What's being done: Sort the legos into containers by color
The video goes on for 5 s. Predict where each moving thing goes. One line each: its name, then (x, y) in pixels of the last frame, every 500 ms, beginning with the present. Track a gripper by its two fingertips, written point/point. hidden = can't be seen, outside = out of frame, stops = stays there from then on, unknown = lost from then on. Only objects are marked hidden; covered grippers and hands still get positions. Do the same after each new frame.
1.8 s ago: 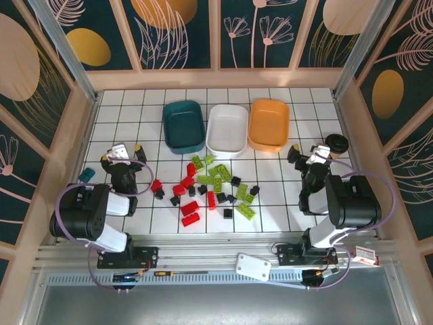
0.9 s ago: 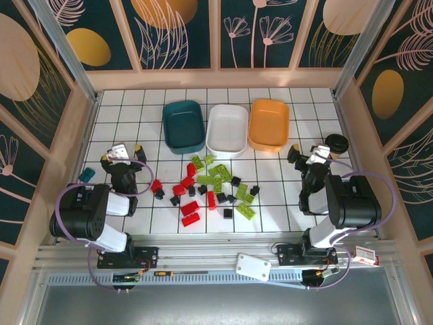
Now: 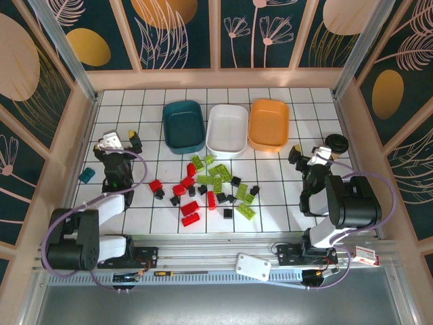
white container: (227, 131) (227, 131) (227, 131) (227, 131) (223, 132) (219, 133) stops
orange container: (269, 125) (269, 125) (269, 125) (268, 126) (263, 129) (258, 131) stops
robot's left gripper: (104, 140)/(129, 132) (94, 148)/(106, 128) (125, 138)/(134, 128) (137, 144)/(147, 135) (143, 147)/(153, 138) (143, 149)/(155, 139) (143, 150)/(157, 139) (146, 159)/(160, 149) (149, 167)/(163, 156) stops
robot's right gripper: (299, 146)/(322, 152) (311, 124)/(329, 139) (288, 132)/(300, 143) (283, 141)/(289, 145) (286, 146)/(288, 146) (273, 146)/(277, 148) (274, 145)/(283, 150) (259, 169)/(272, 174) (253, 185)/(265, 190) (246, 179)/(258, 185) (249, 187)/(258, 191)

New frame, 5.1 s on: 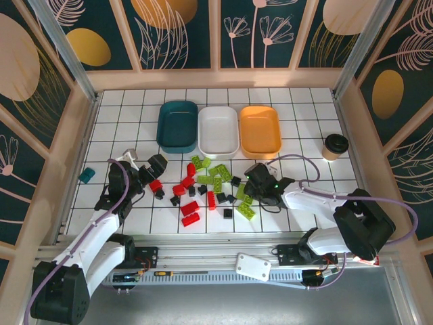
square red lego: (156, 186) (156, 186) (156, 186) (156, 186) (156, 186) hidden hidden hidden hidden (183, 132) (183, 132)
robot's left gripper: (150, 169)/(163, 158) (150, 170)/(164, 159) (151, 171)/(165, 160) (151, 173)/(165, 161) (147, 178)/(161, 167) (144, 191)/(160, 182) (147, 188)/(157, 183) (152, 170)/(159, 166) (168, 126)/(176, 123) (170, 126)/(183, 121) (165, 125)/(185, 116)
robot's right gripper: (250, 188)/(258, 192) (254, 185)/(258, 187) (260, 127)/(264, 129) (254, 118)/(264, 123) (248, 141)/(259, 144) (247, 156)/(258, 159) (250, 157)/(261, 160) (253, 158)/(264, 161) (254, 162)/(265, 165) (250, 172)/(262, 175) (223, 173)/(236, 171)

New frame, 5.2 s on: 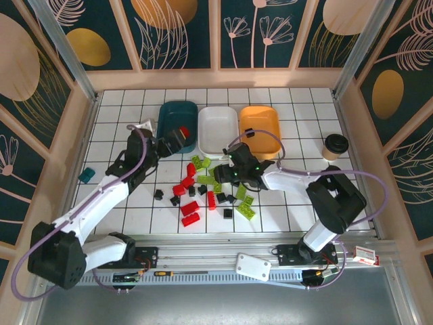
small black lego: (235, 181) (236, 181) (237, 181) (237, 181) (237, 181) (237, 181) (237, 181) hidden hidden hidden (262, 139)
robot's left gripper: (160, 143)/(180, 134) (156, 158)/(175, 150) (155, 159)/(174, 151) (152, 165)/(171, 156) (149, 169)/(169, 160) (150, 174)/(169, 165) (153, 176)/(172, 167) (153, 177)/(172, 168) (153, 177)/(171, 168) (150, 179)/(169, 169) (143, 182)/(162, 170)
robot's right gripper: (218, 173)/(231, 170) (218, 173)/(229, 169) (223, 169)/(229, 168) (214, 128)/(221, 127) (212, 126)/(224, 125) (229, 153)/(242, 154) (233, 176)/(245, 177) (233, 179)/(243, 179) (234, 164)/(242, 164) (259, 127)/(266, 129) (255, 123)/(267, 128)

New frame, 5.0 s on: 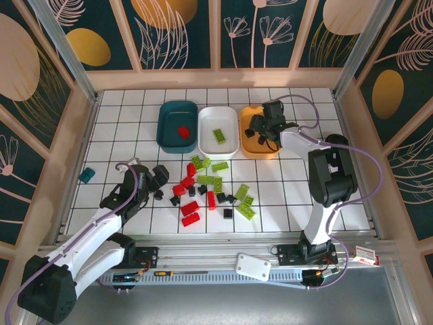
small black lego: (158, 195) (158, 195) hidden hidden hidden (254, 134) (253, 140) (252, 147) (252, 150) hidden hidden
robot's left gripper: (143, 182)/(162, 170) (147, 194)/(162, 185) (154, 195)/(161, 191) (162, 174)/(165, 172) (223, 128)/(227, 128) (250, 122)/(257, 121) (246, 117)/(266, 115) (209, 140)/(229, 139) (177, 162)/(199, 160) (164, 172)/(187, 169) (159, 182)/(181, 177)
robot's right gripper: (255, 123)/(267, 128) (253, 136)/(265, 140) (255, 137)/(268, 141) (263, 144)/(275, 149) (267, 158)/(279, 163) (261, 167)/(273, 172) (244, 191)/(257, 192) (242, 213)/(255, 211) (243, 214)/(251, 212) (231, 187)/(237, 185) (214, 131)/(219, 131)

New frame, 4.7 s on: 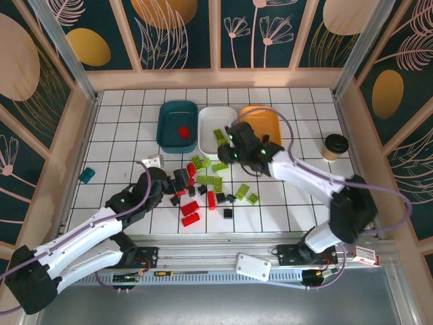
small black lego: (175, 200) hidden hidden hidden hidden hidden (254, 135) (257, 137) (258, 137) (258, 137) hidden
robot's left gripper: (160, 176)/(183, 172) (159, 186)/(180, 182) (166, 195)/(182, 193) (170, 200)/(179, 199) (181, 184)/(188, 183) (235, 129)/(241, 129) (248, 125)/(260, 125) (236, 121)/(257, 122) (188, 163)/(210, 163) (164, 177)/(186, 174) (160, 187)/(181, 183)
robot's right gripper: (222, 153)/(228, 152) (211, 130)/(221, 129) (217, 138)/(229, 138) (223, 138)/(235, 138) (239, 144)/(251, 146) (258, 158)/(271, 161) (254, 179)/(267, 182) (246, 196)/(260, 197) (248, 198)/(259, 199) (241, 183)/(250, 183) (215, 134)/(222, 134)

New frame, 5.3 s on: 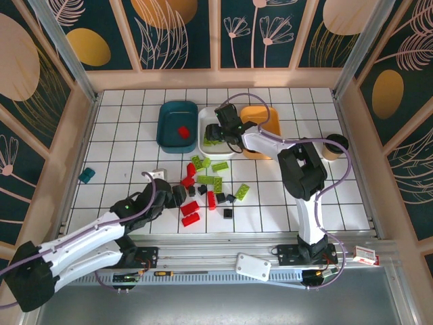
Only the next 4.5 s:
robot's left gripper: (164, 192)/(181, 189) (171, 194)/(187, 193) (174, 189)/(185, 189) (172, 165)/(180, 163) (171, 125)/(179, 122) (169, 127)/(186, 121) (165, 168)/(186, 163) (159, 177)/(179, 170) stops
robot's right gripper: (210, 133)/(223, 132) (216, 136)/(229, 136) (218, 138)/(231, 138) (224, 143)/(237, 143) (231, 156)/(244, 156) (230, 168)/(243, 167) (219, 183)/(231, 180) (207, 207)/(218, 202) (208, 204)/(215, 201) (202, 175)/(206, 173)

